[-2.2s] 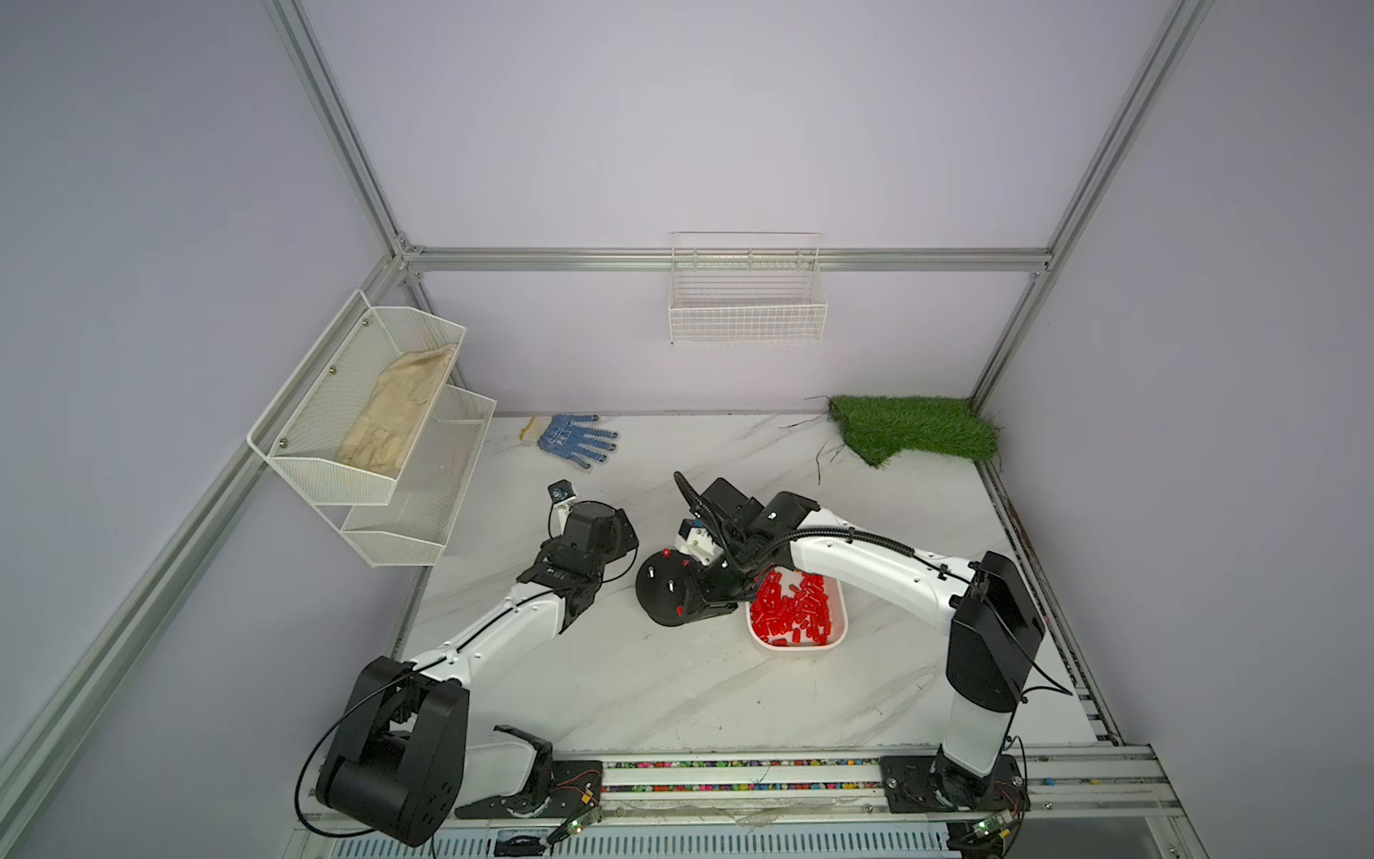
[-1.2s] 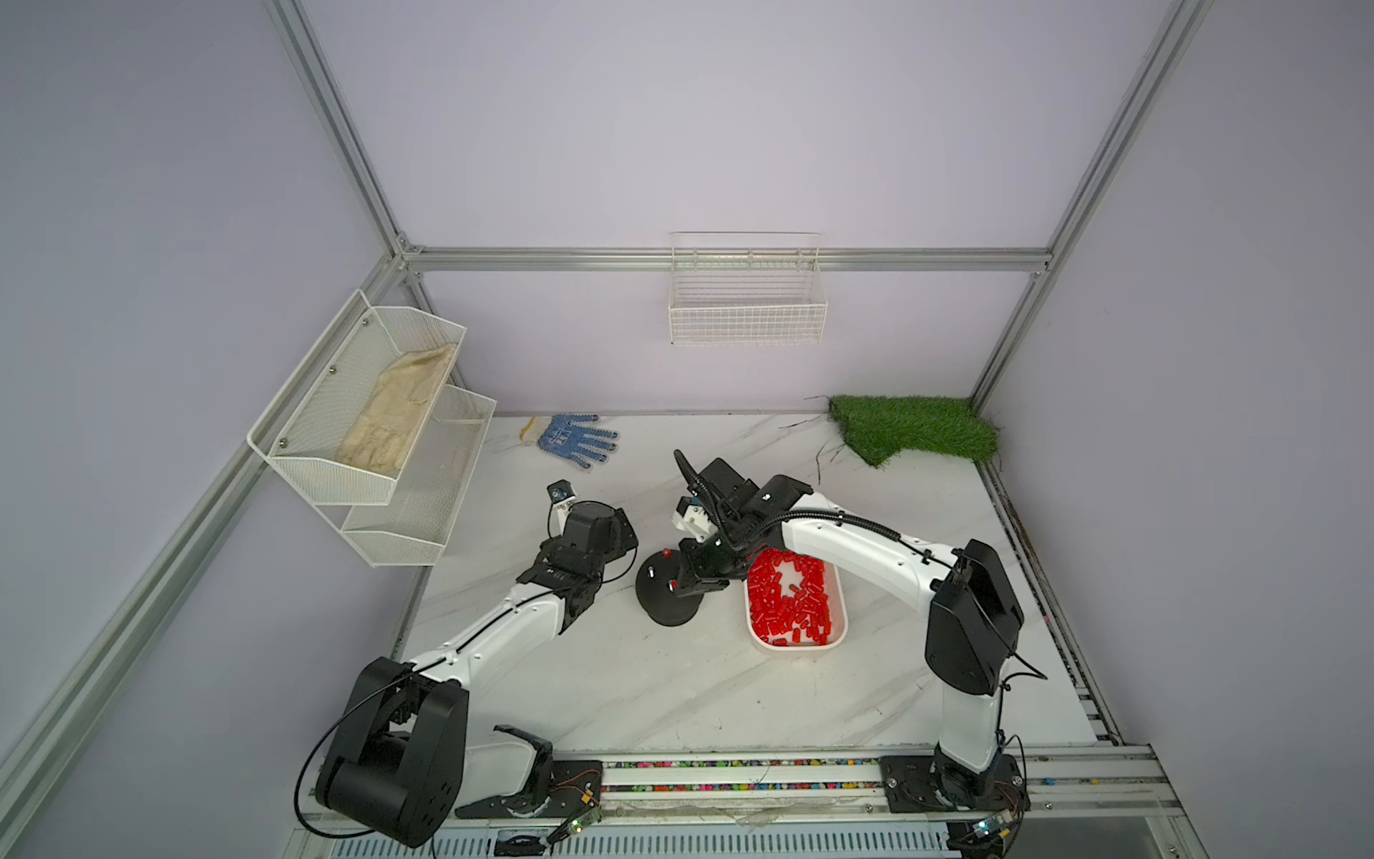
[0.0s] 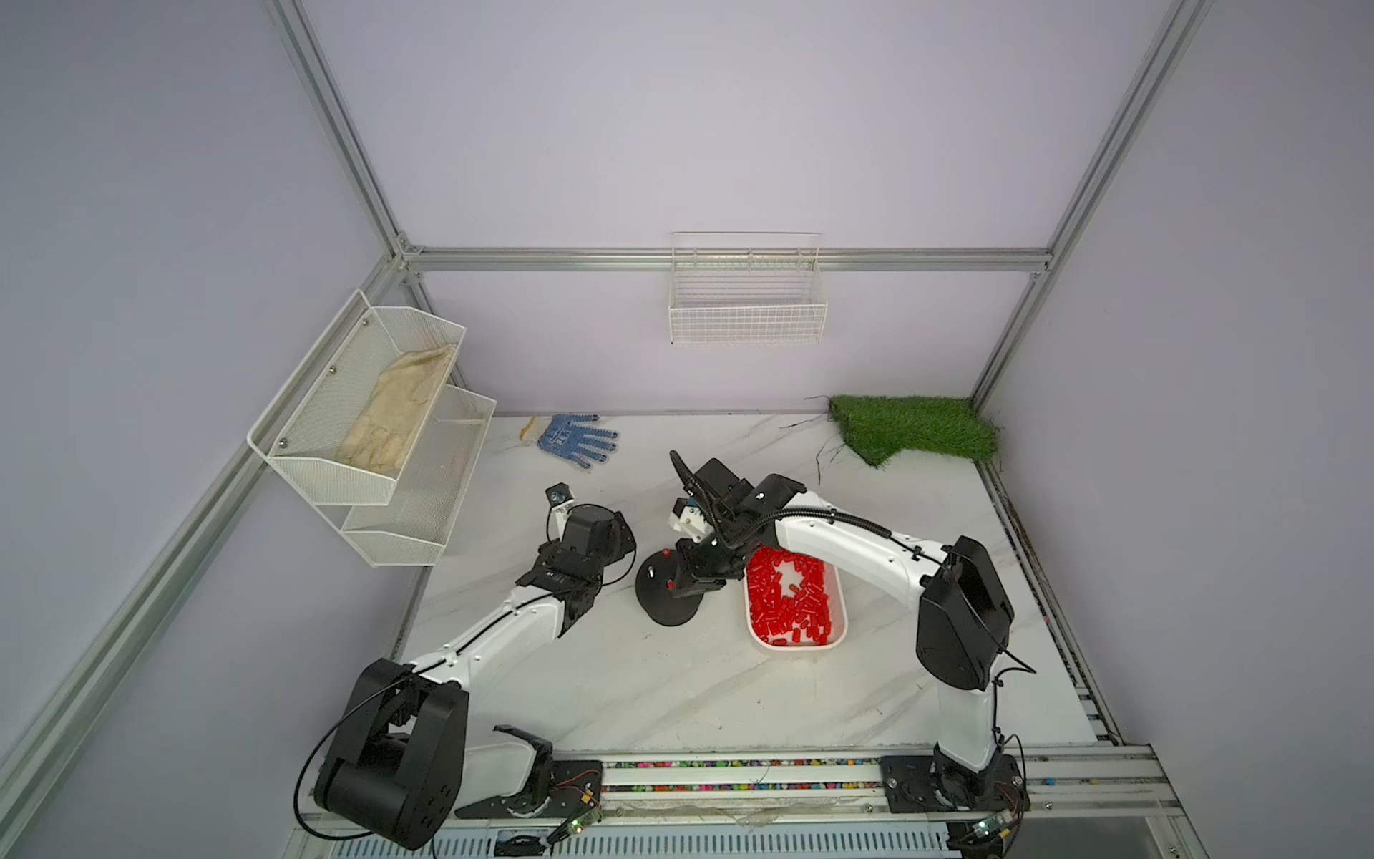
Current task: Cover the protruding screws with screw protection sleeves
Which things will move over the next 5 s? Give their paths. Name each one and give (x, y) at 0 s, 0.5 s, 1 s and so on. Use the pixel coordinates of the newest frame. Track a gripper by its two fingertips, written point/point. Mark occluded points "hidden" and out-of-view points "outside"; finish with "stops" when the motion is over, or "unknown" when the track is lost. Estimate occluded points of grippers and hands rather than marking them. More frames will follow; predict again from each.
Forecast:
right gripper: (670, 580)/(674, 586) (670, 580)/(674, 586) (668, 578)/(672, 584) (667, 576)/(672, 582) (664, 575)/(673, 582) (670, 574)/(677, 580) (675, 572)/(682, 579) (681, 560)/(689, 567) (758, 543)/(769, 548) (776, 562)/(787, 564) (782, 578)/(793, 580)

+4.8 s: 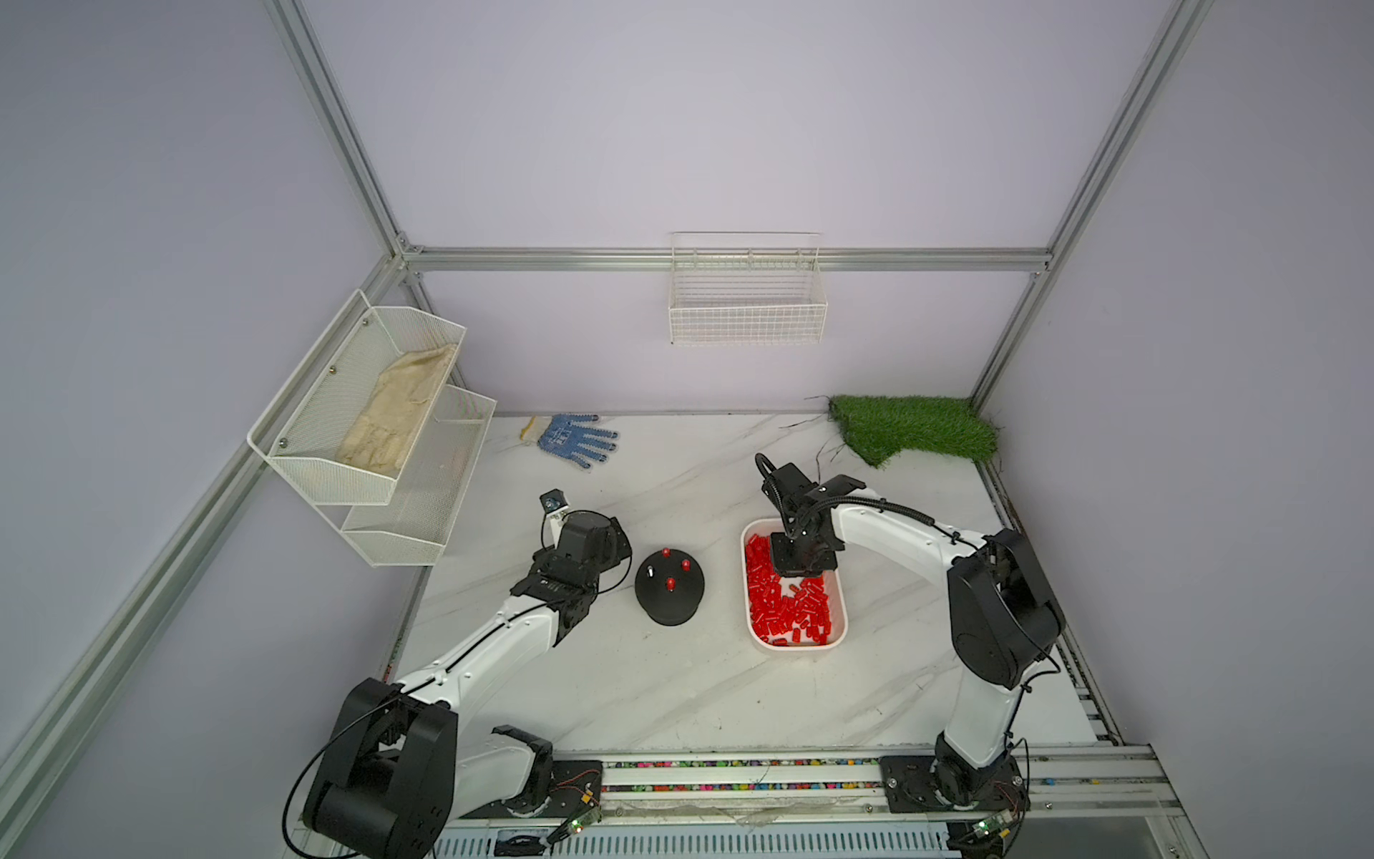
right gripper: (781, 573)/(792, 576) (784, 584)/(794, 586) (784, 586)/(794, 586) (786, 587)/(792, 587) (786, 585)/(792, 585) (784, 575)/(790, 575) (777, 550)/(783, 550) (736, 519)/(742, 519) (659, 546)/(665, 546) (648, 562)/(655, 562) (648, 568)/(655, 568)

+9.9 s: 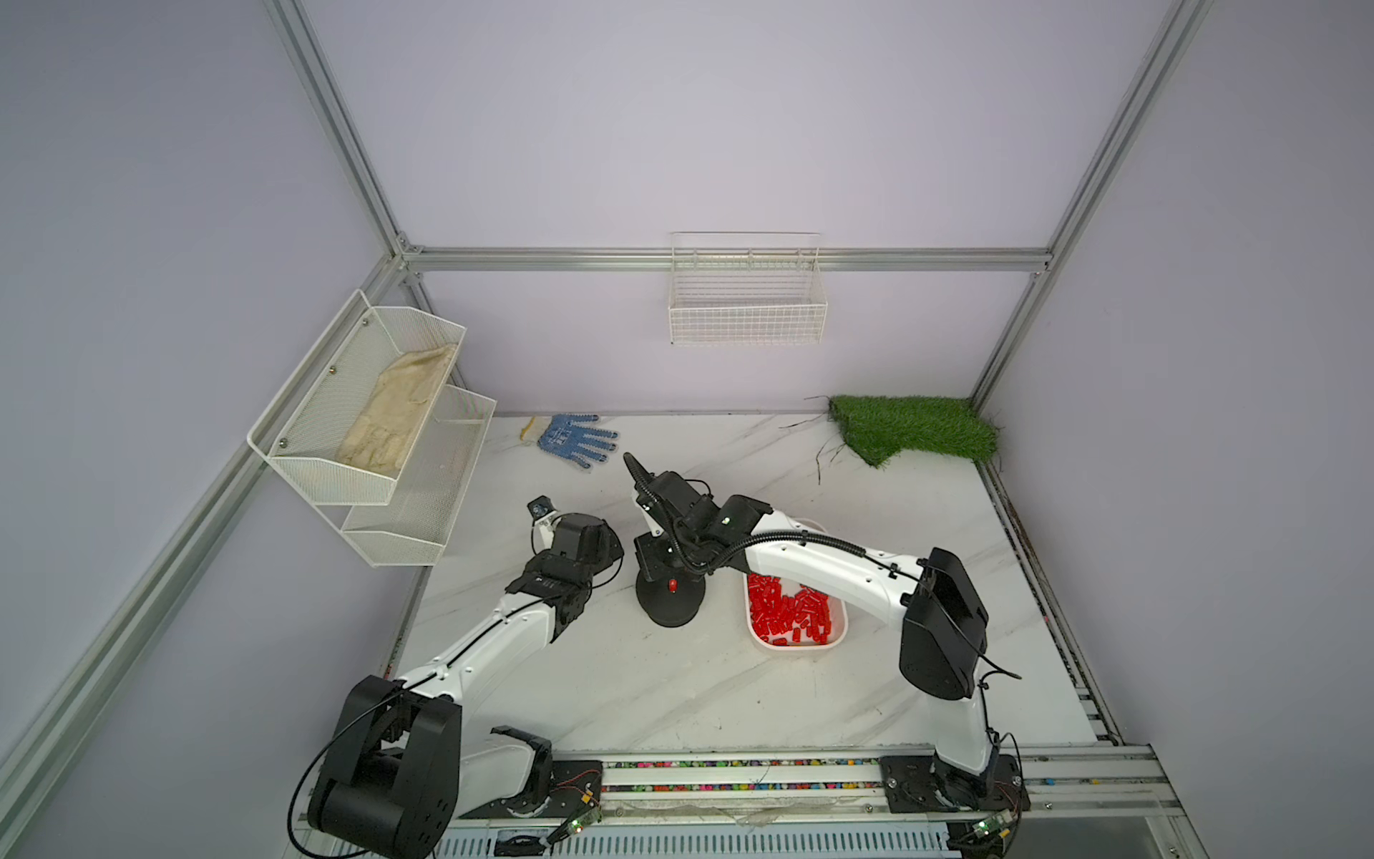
left gripper: (558, 535)/(605, 520) (558, 535)/(605, 520) (558, 535)/(605, 520) (558, 535)/(605, 520) (558, 535)/(605, 520) (558, 535)/(605, 520) (558, 536)/(605, 521) (558, 537)/(605, 522) (557, 538)/(604, 524) (520, 543)/(575, 529) (499, 539)/(559, 525)
right gripper: (648, 573)/(655, 573) (648, 573)/(655, 573) (648, 573)/(655, 573) (650, 575)/(656, 575) (650, 576)/(657, 576) (650, 576)/(657, 576) (650, 577)/(657, 577) (650, 578)/(657, 578) (650, 576)/(660, 576) (777, 510)/(812, 519) (871, 485)/(925, 501)

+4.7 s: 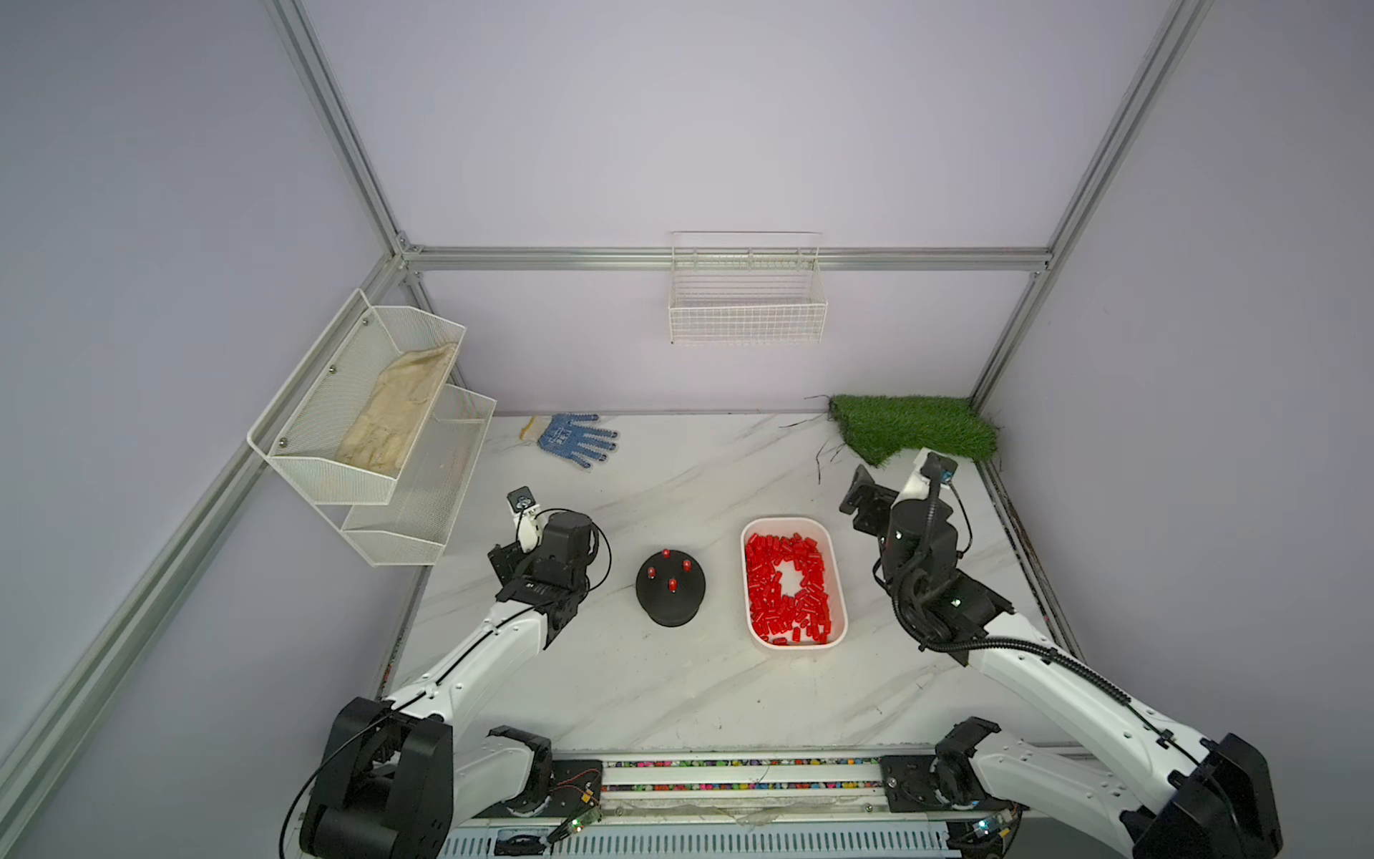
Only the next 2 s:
right gripper: (861, 466)/(912, 481) (877, 498)/(933, 515) stops

